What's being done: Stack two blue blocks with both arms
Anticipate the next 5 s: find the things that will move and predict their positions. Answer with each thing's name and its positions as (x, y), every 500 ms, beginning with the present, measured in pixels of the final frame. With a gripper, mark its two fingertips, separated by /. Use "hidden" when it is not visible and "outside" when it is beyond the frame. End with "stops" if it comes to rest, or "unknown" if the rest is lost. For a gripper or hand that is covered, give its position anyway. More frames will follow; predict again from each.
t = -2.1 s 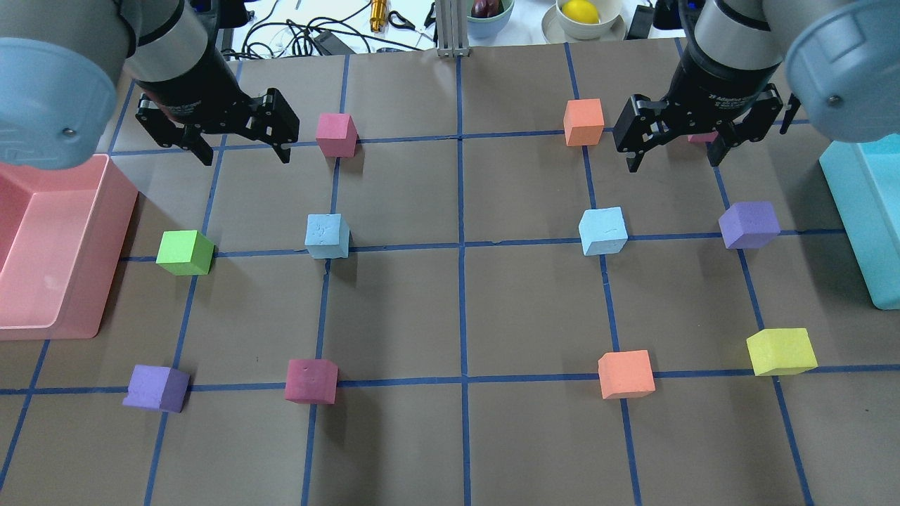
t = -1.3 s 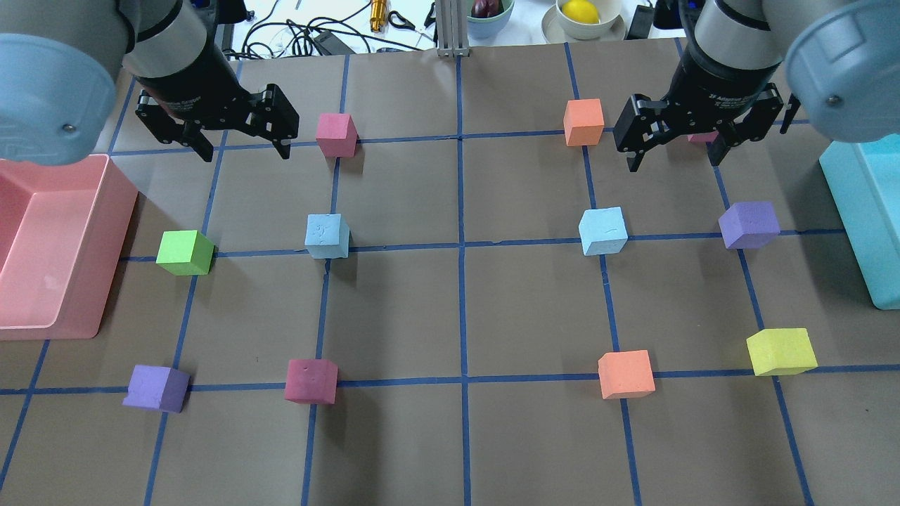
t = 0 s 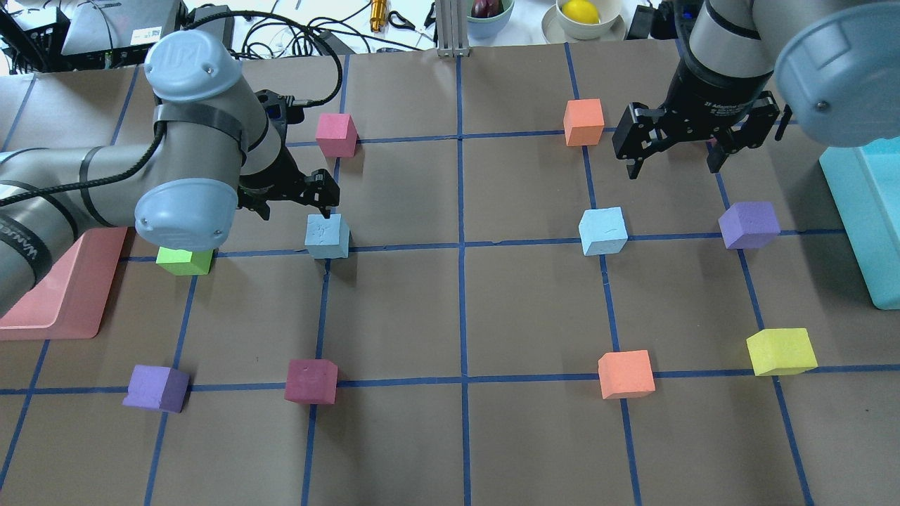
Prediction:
light blue block: (328, 236) (328, 236) (328, 236) (328, 236) (328, 235) (328, 230) (326, 224) (322, 218) (316, 208) (325, 208) (340, 211)
light blue block: (603, 231) (603, 231) (603, 231) (603, 231) (604, 230) (596, 228) (539, 222) (493, 236) (469, 234) stops
robot's left gripper: (271, 214)/(326, 212) (290, 226)/(340, 224) (301, 237)/(349, 236) (309, 235)/(350, 234) (318, 235)/(346, 234) (318, 229)/(346, 228) (318, 220)/(346, 219) (313, 216)/(342, 215) (307, 206)/(336, 205) (301, 200)/(332, 199) (328, 208)/(359, 207)
robot's right gripper: (633, 174)/(707, 169) (615, 206)/(680, 201) (593, 213)/(648, 209) (584, 223)/(635, 220) (584, 231)/(630, 228) (589, 226)/(620, 225) (526, 219)/(559, 222) (480, 235)/(510, 238) (453, 233)/(482, 234) (444, 235)/(486, 235) (458, 210)/(509, 213)

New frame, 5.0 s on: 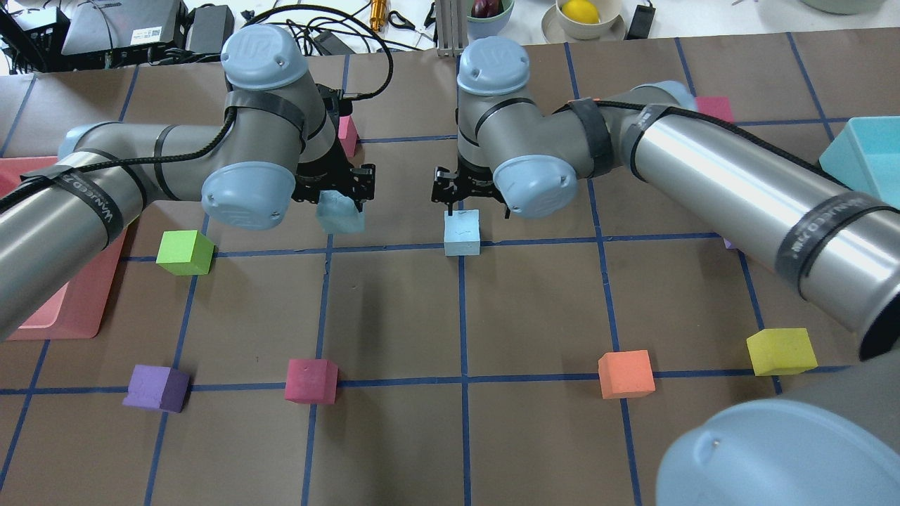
light blue block: (340, 211) (393, 207) (427, 214) (458, 224) (467, 221) (465, 219) (462, 218) stops
robot's left gripper: (328, 208)/(359, 207) (375, 207)/(406, 203) (428, 218)/(459, 213) (446, 227)/(477, 224) (454, 218)/(483, 214) (452, 218)/(482, 214) (447, 215)/(477, 212) (446, 216)/(476, 213) (437, 211)/(486, 206) (428, 203)/(481, 196) (338, 167)/(397, 164)
robot's right gripper: (458, 210)/(509, 213) (541, 163)/(600, 173) (608, 153)/(674, 167) (623, 157)/(693, 160) (635, 167)/(708, 168) stops

